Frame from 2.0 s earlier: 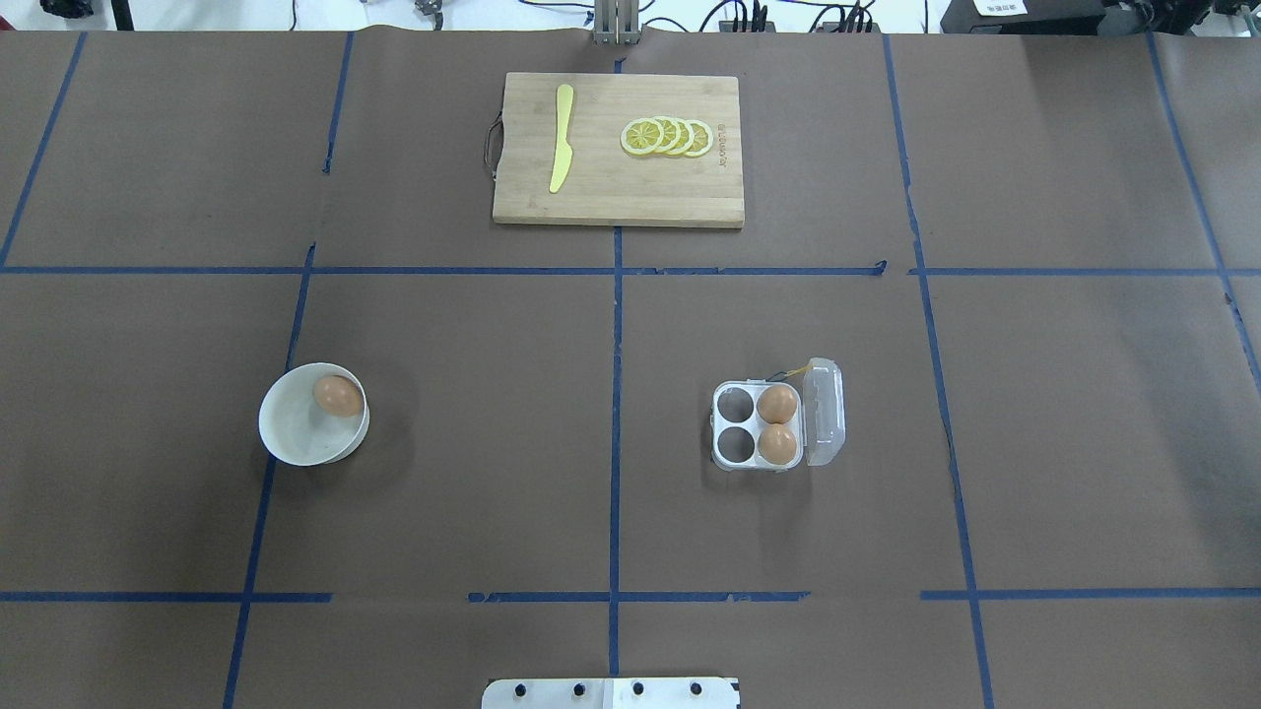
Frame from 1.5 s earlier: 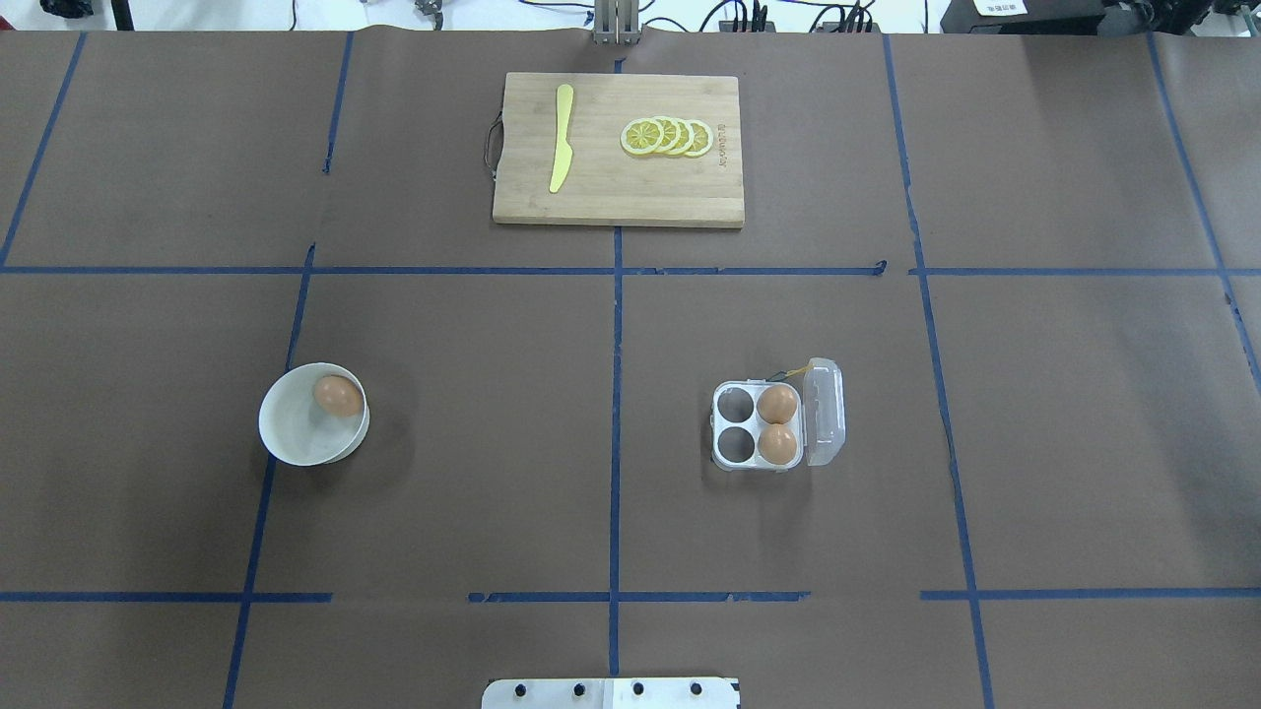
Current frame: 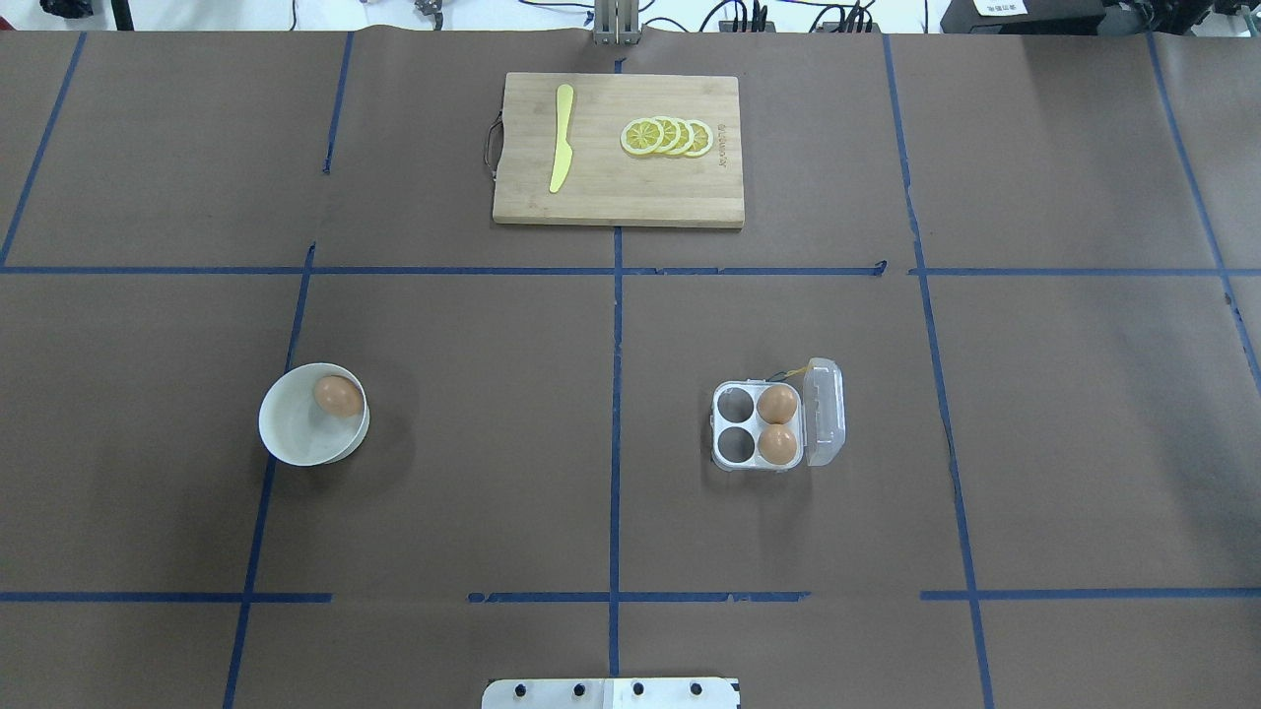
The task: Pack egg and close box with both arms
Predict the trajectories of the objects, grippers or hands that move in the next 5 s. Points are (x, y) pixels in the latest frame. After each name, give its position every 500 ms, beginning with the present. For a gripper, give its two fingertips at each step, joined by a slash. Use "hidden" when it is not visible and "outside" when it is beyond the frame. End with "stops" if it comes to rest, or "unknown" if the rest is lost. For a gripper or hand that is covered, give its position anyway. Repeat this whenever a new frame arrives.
robot's left gripper: outside outside/(22, 301) (144, 342)/(210, 315) (242, 362)/(302, 316) (276, 386)/(330, 335) (283, 409)/(337, 361) (293, 413)/(338, 374) (298, 419)/(340, 384) (305, 420)/(345, 386) (310, 419)/(348, 388) (321, 414)/(355, 387)
robot's right gripper: outside (1259, 287)/outside (1247, 287)/outside (1235, 291)/outside stops

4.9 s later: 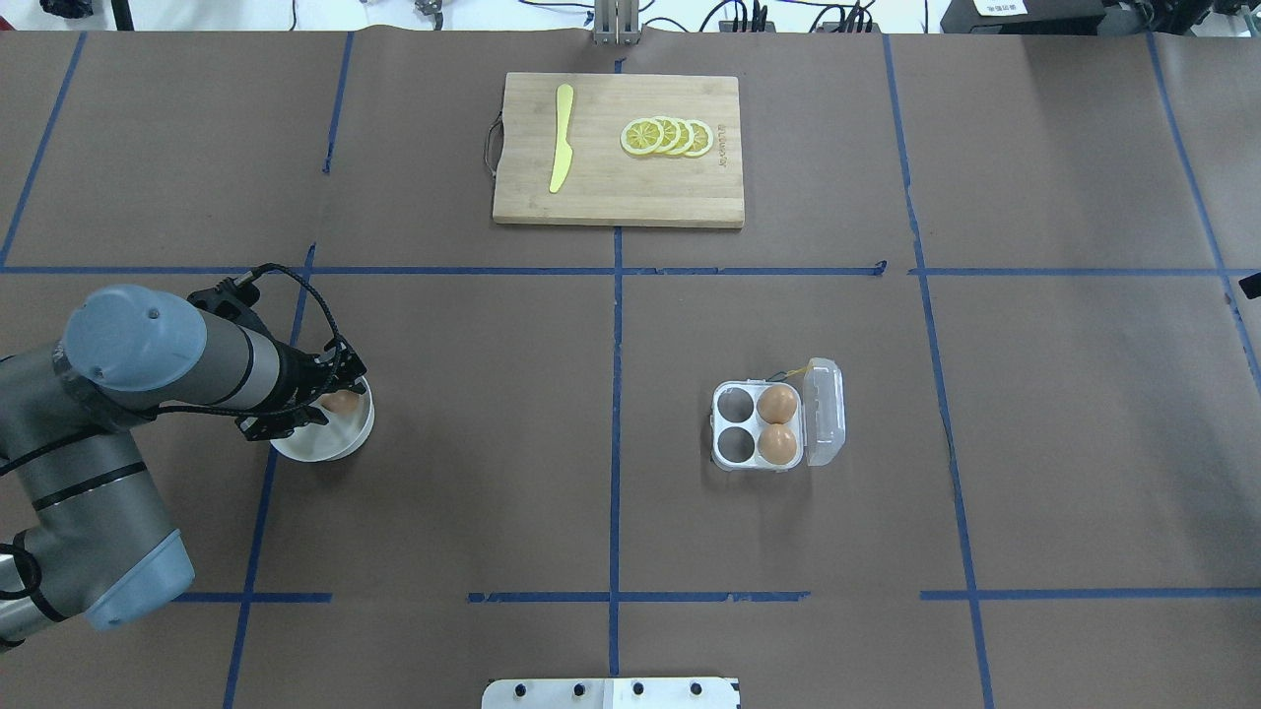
brown egg: (341, 400) (336, 404) (333, 403) (337, 398) (341, 396) (354, 393) (472, 386) (596, 384) (683, 404) (740, 422) (739, 430)
robot's left gripper: (321, 414)/(355, 387) (323, 413)/(354, 389) (321, 413)/(350, 390) (325, 409)/(354, 386) (331, 411)/(361, 387) (337, 405)/(367, 380) (424, 382)/(454, 358) (580, 393)/(611, 371) (700, 423)/(733, 402) (722, 431)/(755, 411) (718, 442)/(761, 417)

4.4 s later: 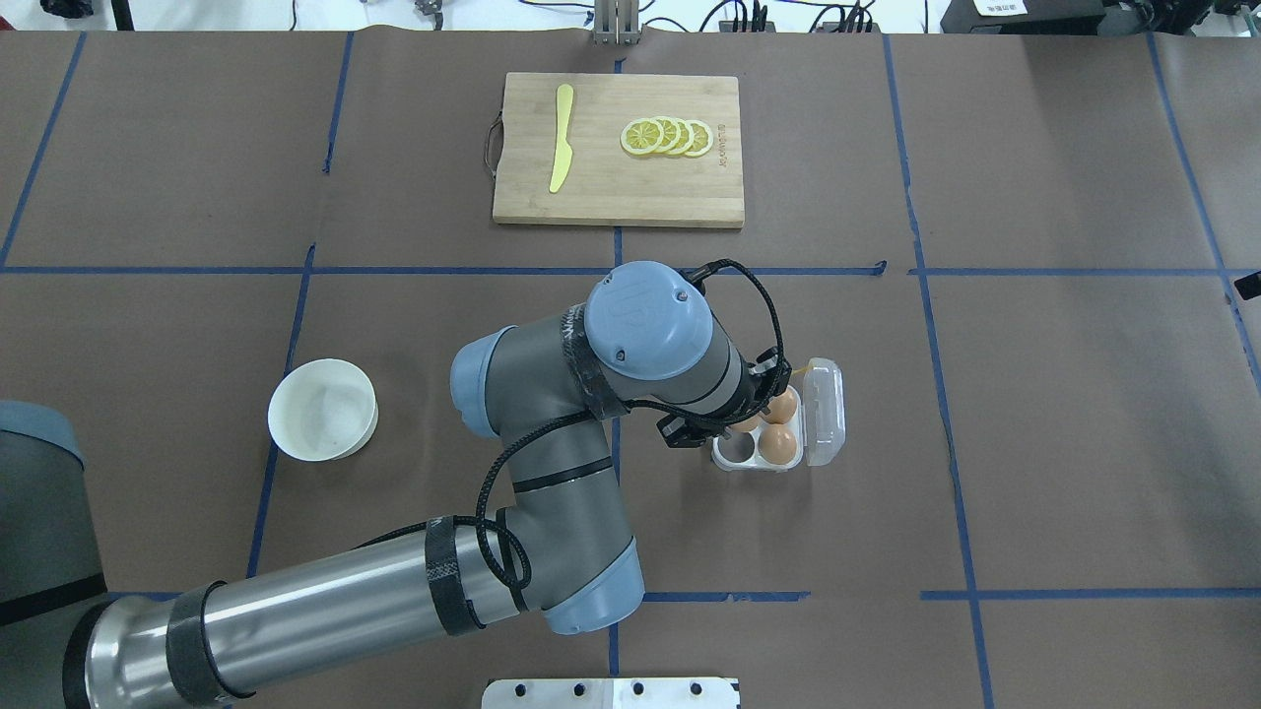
brown egg: (741, 420) (739, 428) (738, 437) (737, 443) stops
clear plastic egg box: (778, 418) (778, 418) (778, 418) (778, 418) (778, 418) (771, 423) (763, 430) stops
robot's left gripper: (721, 429)/(755, 408) (721, 440)/(758, 418) (713, 445)/(766, 415) (666, 407)/(719, 380) (517, 333)/(573, 313) (383, 250)/(439, 240) (265, 206)/(322, 204) (35, 176)/(97, 193) outside outside outside
robot's right gripper: (1224, 295)/outside (1223, 295)/outside (1223, 296)/outside (1161, 297)/(1216, 285) (930, 318)/(993, 318) (673, 379)/(745, 388) (618, 373)/(697, 385) (721, 283)/(802, 309) (929, 211)/(1007, 234) (1179, 225)/(1255, 223) outside

